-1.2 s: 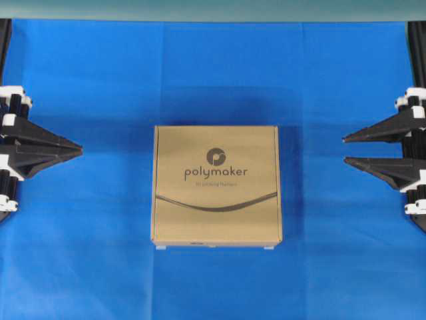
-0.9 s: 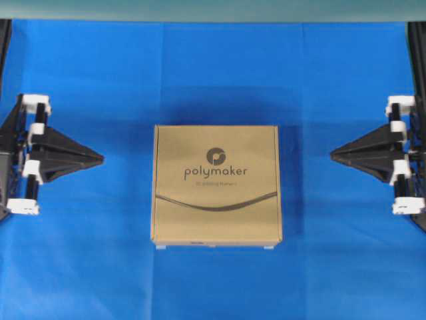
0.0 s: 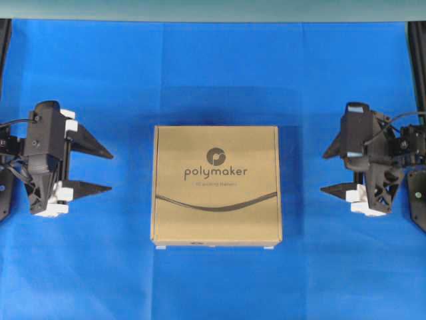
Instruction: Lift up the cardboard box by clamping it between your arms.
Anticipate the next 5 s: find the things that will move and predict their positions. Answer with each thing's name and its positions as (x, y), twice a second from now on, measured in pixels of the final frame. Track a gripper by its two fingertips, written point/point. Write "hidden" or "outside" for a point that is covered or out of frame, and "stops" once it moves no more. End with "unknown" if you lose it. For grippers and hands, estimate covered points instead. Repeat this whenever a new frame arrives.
brown Polymaker cardboard box: (216, 186) (216, 186) (216, 186) (215, 186) (214, 186) (216, 186) (219, 175) (218, 155) (221, 149) (223, 143) (224, 142)
left gripper: (113, 157)/(112, 189) (119, 161)/(118, 195) (134, 166)/(135, 199) (148, 168)/(149, 201) (155, 168)/(153, 201) (157, 169)/(156, 201) (153, 154)/(151, 190) (141, 128)/(138, 168) (143, 120)/(139, 161) (144, 113)/(141, 155) (147, 112)/(144, 153)
right gripper: (323, 157)/(320, 189) (323, 160)/(322, 192) (299, 166)/(297, 199) (282, 168)/(281, 201) (275, 169)/(276, 203) (277, 169)/(278, 203) (285, 157)/(286, 193) (298, 132)/(299, 172) (302, 127)/(303, 167) (306, 121)/(307, 162) (307, 121)/(307, 162)

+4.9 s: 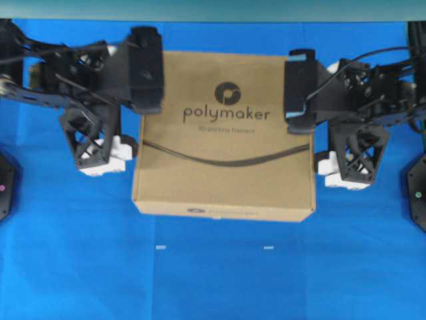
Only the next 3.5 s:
brown Polymaker cardboard box: (225, 138) (222, 158) (219, 174) (217, 177) stops
left gripper: (146, 107)/(142, 149) (152, 131)/(150, 169) (158, 152)/(156, 185) (158, 157)/(156, 189) (157, 161)/(155, 194) (156, 165)/(154, 198) (135, 162)/(134, 195) (116, 155)/(117, 189)
right gripper: (310, 117)/(310, 159) (296, 138)/(296, 175) (284, 156)/(285, 189) (279, 160)/(280, 193) (278, 162)/(279, 195) (282, 162)/(283, 195) (301, 161)/(299, 193) (321, 157)/(317, 187)

